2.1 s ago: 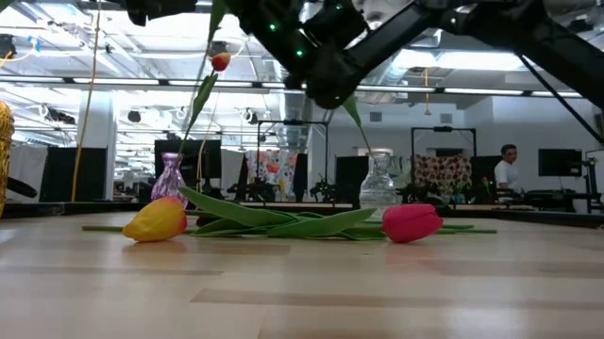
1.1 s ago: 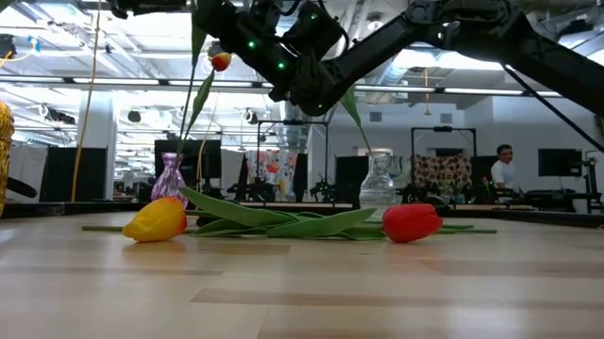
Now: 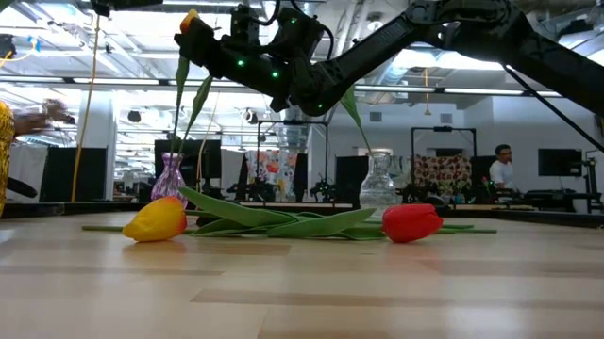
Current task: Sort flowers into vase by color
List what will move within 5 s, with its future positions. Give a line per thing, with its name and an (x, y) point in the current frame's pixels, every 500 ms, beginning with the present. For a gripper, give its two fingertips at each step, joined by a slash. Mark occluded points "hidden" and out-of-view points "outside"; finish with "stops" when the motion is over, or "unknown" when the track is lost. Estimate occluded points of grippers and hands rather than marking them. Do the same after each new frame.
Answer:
yellow-orange tulip: (183, 89) (185, 97) (189, 101) (196, 102) stops
red tulip: (311, 219) (311, 219) (311, 219) (311, 219) (311, 219) (311, 219) (311, 219) (311, 209) (319, 164) (354, 133) (369, 89)
robot's left gripper: (164, 2)/outside (164, 2)/outside (164, 5)/outside (164, 5)/outside (168, 4)/outside (180, 16)/(181, 8) (184, 18)/(184, 9) (184, 18)/(184, 9) (184, 18)/(184, 9) (185, 18)/(184, 8) (192, 28)/(193, 20)
robot's right gripper: (180, 35)/(186, 39) (170, 49)/(182, 58) (196, 66)/(207, 70) (230, 59)/(239, 63) (265, 105)/(273, 112) (253, 170)/(260, 172) (247, 217)/(255, 215) (253, 216)/(255, 216) (272, 152)/(273, 153) (313, 120)/(315, 121) (354, 38)/(355, 39)

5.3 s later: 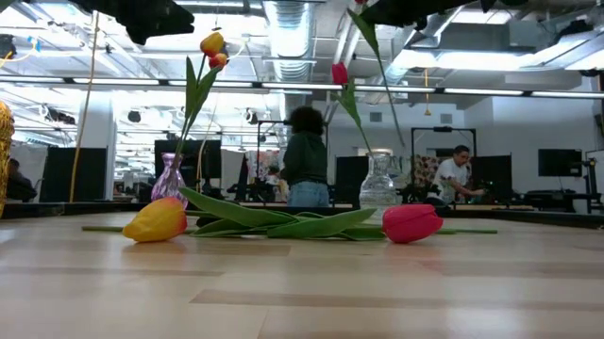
red tulip: (378, 62) (377, 64) (373, 65) (375, 77) (378, 90) (378, 97) (380, 103) (380, 108) (380, 113) stops
robot's right gripper: (360, 20)/(361, 21) (362, 25)/(364, 25) (365, 24)/(366, 24) (368, 36)/(369, 37) (370, 55)/(372, 56) (369, 61)/(371, 62) (371, 64)/(378, 65) (371, 75)/(385, 76) (374, 93)/(389, 95) (371, 97)/(386, 98) (375, 95)/(390, 95)

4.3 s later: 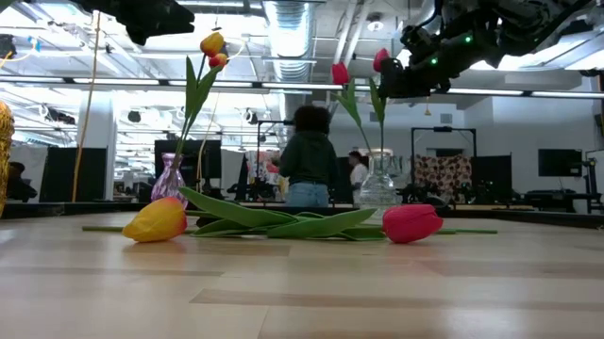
black tulip: (342, 226) (342, 226) (342, 226) (342, 226) (342, 226) (342, 226) (342, 226) (342, 226) (340, 221) (331, 197) (292, 127)
robot's left gripper: (193, 28)/(193, 20) (193, 28)/(193, 20) (193, 28)/(193, 20) (193, 28)/(193, 20) (193, 28)/(193, 19) (193, 28)/(193, 18) (193, 29)/(193, 19) (192, 30)/(193, 20) (192, 30)/(193, 19) (193, 29)/(193, 19) (196, 7)/outside
robot's right gripper: (374, 96)/(389, 98) (374, 97)/(389, 97) (379, 80)/(395, 82) (389, 72)/(403, 79) (370, 68)/(376, 85) (322, 133)/(325, 144) (314, 210)/(316, 209) (327, 223)/(328, 222) (341, 229)/(340, 229) (338, 226)/(338, 226) (283, 129)/(283, 129)

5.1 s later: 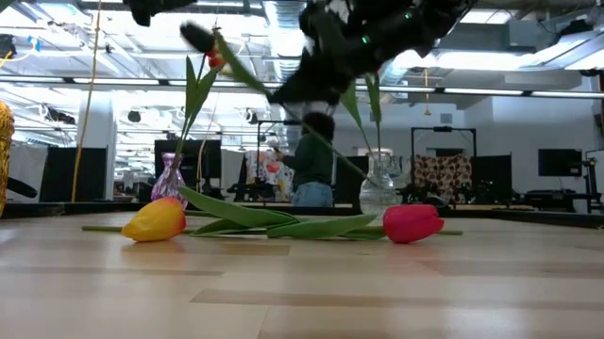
black tulip: (275, 99) (272, 52) (273, 47) (273, 47) (273, 47) (273, 47) (276, 48) (266, 43) (236, 29) (209, 17) hidden
robot's left gripper: (196, 1)/outside outside outside outside outside outside outside outside outside outside outside
robot's right gripper: (271, 103)/(271, 104) (258, 17)/(258, 17) outside outside outside outside outside outside/(265, 3) (273, 1)/(279, 13) (274, 9)/(279, 20) (273, 8)/(279, 21)

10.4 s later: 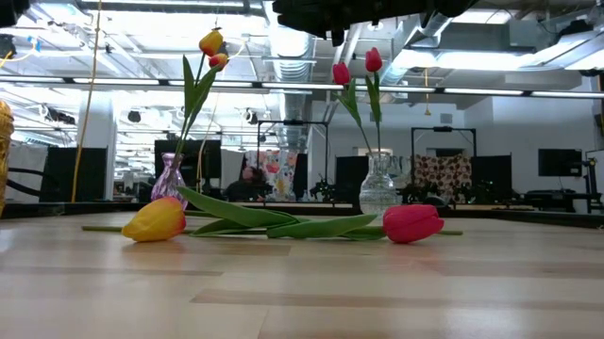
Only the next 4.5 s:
robot's right gripper: (273, 9)/(279, 22) (273, 9)/(279, 21) (273, 9)/(279, 21) (273, 9)/(279, 21) (273, 9)/(279, 21) (273, 9)/(279, 21) (273, 6)/(278, 21) (293, 59)/(295, 71) (320, 81)/(320, 98) (327, 85)/(325, 103)

